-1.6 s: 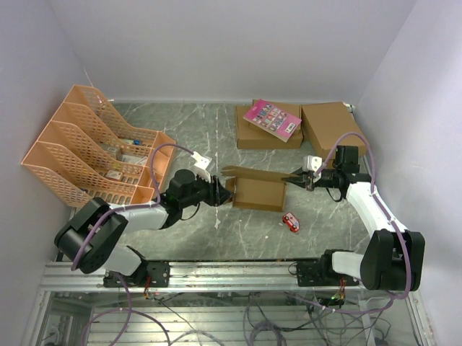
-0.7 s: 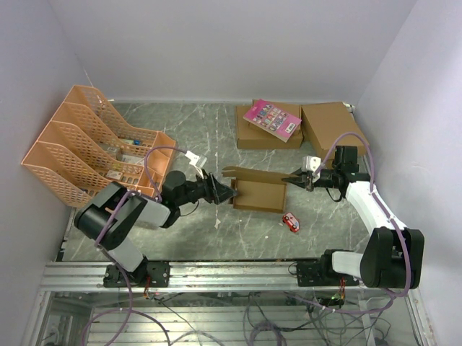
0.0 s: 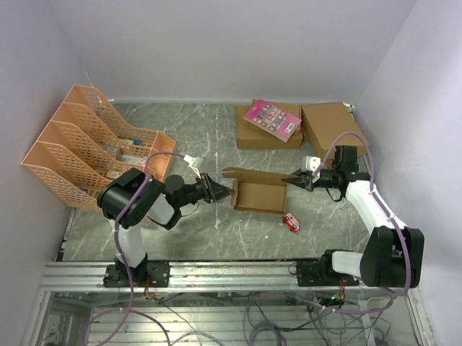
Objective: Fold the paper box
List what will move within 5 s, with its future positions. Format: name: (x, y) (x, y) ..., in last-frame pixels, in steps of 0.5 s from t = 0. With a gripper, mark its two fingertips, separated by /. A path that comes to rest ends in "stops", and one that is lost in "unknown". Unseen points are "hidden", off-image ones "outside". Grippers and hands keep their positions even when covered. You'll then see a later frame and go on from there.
brown paper box: (258, 190) (258, 190) (259, 190) (260, 190) (259, 184) (258, 179) (257, 173) (256, 173) (255, 173) stops
robot's left gripper: (233, 191)/(234, 192) (233, 191)/(236, 192) (233, 195)/(239, 197) (235, 195)/(239, 196) (235, 193)/(237, 193) (233, 188)/(233, 188) (229, 182)/(231, 182) (229, 178)/(229, 178) (226, 176)/(229, 177) (228, 176)/(228, 176) (223, 177)/(227, 179)
robot's right gripper: (282, 179)/(282, 178) (282, 179)/(282, 178) (282, 180)/(282, 179) (282, 180)/(282, 179) (282, 180)/(282, 179) (281, 171)/(282, 170) (278, 168)/(278, 167) (276, 168)/(276, 167) (275, 168)/(275, 167) stops

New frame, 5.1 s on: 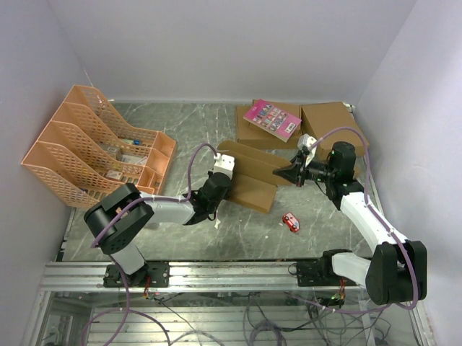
brown paper box: (252, 175) (251, 177) (251, 178) (250, 180) (250, 181) (249, 182) (248, 186) (248, 191) (249, 192) (244, 189) (236, 185)
robot's left gripper: (222, 178)/(227, 179) (221, 178)/(228, 180) (223, 182)/(229, 184) (225, 187)/(225, 187) (219, 183)/(229, 186) (208, 173)/(223, 179) (211, 143)/(221, 154) (241, 160)/(244, 176) (243, 171)/(243, 172) (239, 172)/(239, 172) (228, 168)/(228, 168)
robot's right gripper: (274, 171)/(274, 170) (272, 172)/(273, 171) (272, 172)/(272, 172) (271, 174)/(272, 173) (271, 174)/(271, 173) (271, 176)/(271, 175) (269, 178)/(270, 177) (269, 180)/(269, 179) (269, 180)/(269, 179) (270, 184)/(272, 170) (285, 183)/(287, 164)

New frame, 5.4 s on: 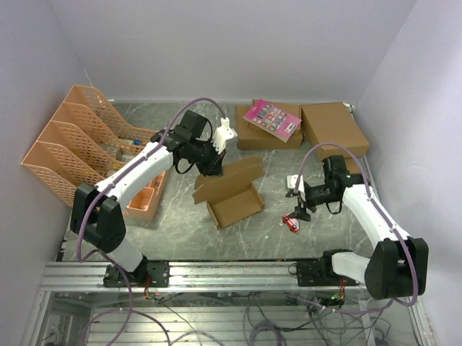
robot's right gripper: (287, 216)/(286, 197) (273, 230)/(270, 223) (251, 231)/(249, 229) (249, 230)/(247, 227) (261, 223)/(258, 219) (272, 217)/(268, 207) (284, 222)/(287, 201) (287, 228)/(291, 209) (287, 226)/(290, 207) (290, 227)/(292, 217) (290, 222)/(292, 214)

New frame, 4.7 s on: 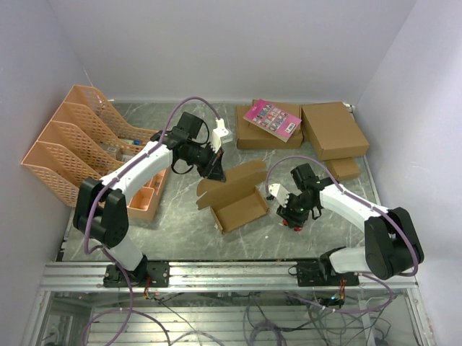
red toy car: (292, 223) (288, 206) (275, 190) (263, 197) (252, 205) (241, 212) stops
robot's right gripper: (290, 225)/(292, 217) (285, 209)/(287, 200) (273, 194)/(271, 185) (253, 200)/(249, 191) (241, 213)/(235, 205) (241, 215)/(233, 203) (244, 208)/(238, 193) (261, 196)/(268, 185) (262, 194)/(271, 188) (283, 180)/(284, 180) (272, 186)/(277, 188)

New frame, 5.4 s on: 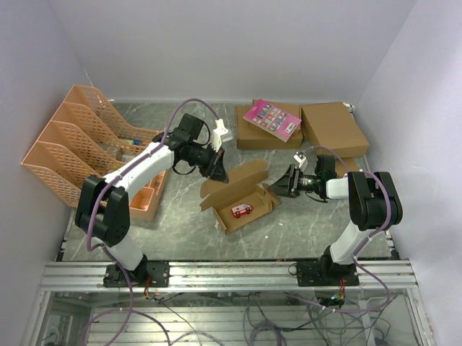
robot's left gripper: (228, 181)/(228, 181) (228, 181)/(228, 181) (228, 181)/(228, 181) (229, 180)/(229, 180) (230, 177)/(230, 177) (229, 176)/(229, 176) (228, 177)/(228, 177) (228, 177)/(228, 177) (228, 177)/(228, 177) (226, 175)/(230, 178) (223, 173)/(228, 177)
robot's right gripper: (268, 188)/(271, 191) (262, 190)/(265, 190) (261, 196)/(264, 195) (261, 198)/(265, 196) (264, 192)/(265, 192) (261, 194)/(265, 190) (263, 192)/(264, 191) (262, 196)/(267, 190) (262, 194)/(268, 187) (263, 192)/(268, 187) (261, 190)/(267, 184)

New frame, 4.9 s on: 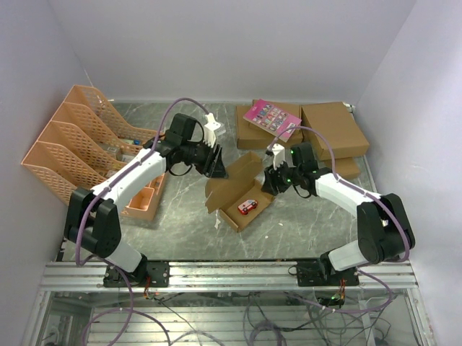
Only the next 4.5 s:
robot's left gripper: (223, 173)/(228, 177) (226, 176)/(230, 179) (228, 176)/(230, 177) (227, 173)/(229, 175) (230, 166)/(231, 168) (238, 167)/(238, 169) (238, 168)/(238, 169) (238, 168)/(238, 169) (210, 153)/(220, 165) (186, 182)/(199, 189)
robot's right gripper: (262, 189)/(268, 184) (261, 195)/(266, 190) (264, 191)/(265, 190) (263, 189)/(271, 181) (274, 173)/(285, 154) (270, 174)/(274, 152) (266, 174)/(267, 161) (267, 170)/(267, 167) stops

